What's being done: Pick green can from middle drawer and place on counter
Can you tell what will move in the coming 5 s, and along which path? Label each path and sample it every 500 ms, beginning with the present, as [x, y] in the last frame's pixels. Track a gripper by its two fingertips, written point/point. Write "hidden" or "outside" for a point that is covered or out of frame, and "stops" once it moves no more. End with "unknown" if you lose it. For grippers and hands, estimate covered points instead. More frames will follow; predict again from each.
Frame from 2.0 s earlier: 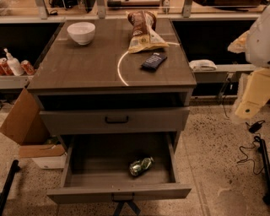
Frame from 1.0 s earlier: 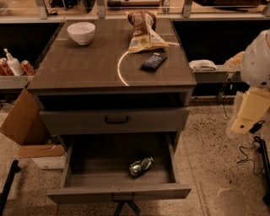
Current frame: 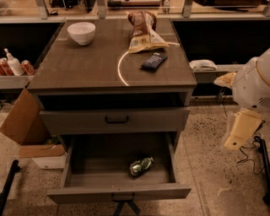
robot gripper: [214, 82]/[225, 148] [203, 101]/[217, 164] [192, 117]/[207, 174] [184, 129]/[198, 181] [180, 130]/[193, 183] [166, 136]/[178, 184] [162, 138]/[173, 184] [161, 151]/[172, 196] [160, 158]/[171, 202] [160, 159]/[170, 201] [157, 153]/[169, 195]

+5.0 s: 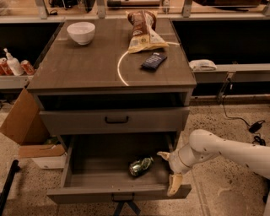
robot gripper: [157, 153]/[169, 195] [156, 149]/[168, 191] [155, 145]/[167, 187] [152, 143]/[165, 185] [149, 142]/[163, 183] [147, 140]/[161, 181] [145, 140]/[159, 180] [145, 143]/[158, 181] [144, 146]/[156, 182] [142, 149]/[153, 182] [140, 151]/[151, 182]

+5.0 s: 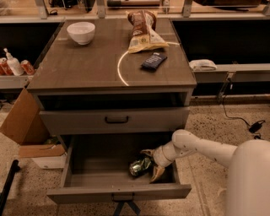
green can: [141, 166] [140, 168] [143, 170] [150, 169] [155, 166] [158, 161] [162, 150] [166, 141] [164, 139] [161, 123] [157, 103]
robot gripper: [140, 151]/[151, 182] [140, 157]/[147, 175] [143, 159]/[149, 176] [150, 159]/[157, 176] [155, 155]/[163, 173] [158, 150]/[167, 169] [162, 138]/[172, 158] [165, 127]/[176, 149] [162, 126]/[173, 147] [159, 108]/[171, 131] [154, 88]/[169, 112]

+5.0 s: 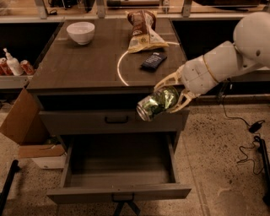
green can: [157, 103] [155, 99] [147, 86] [134, 67] [132, 67] [120, 61] [111, 56] stops
robot gripper: [154, 88]/[169, 112] [152, 84]/[167, 108] [145, 71]/[159, 95] [129, 51]/[147, 76] [128, 50]/[145, 76] [122, 48]/[130, 73] [116, 44]/[119, 69] [117, 47]/[117, 70] [118, 49]/[116, 71] [119, 48]/[116, 69] [118, 47]/[115, 67]

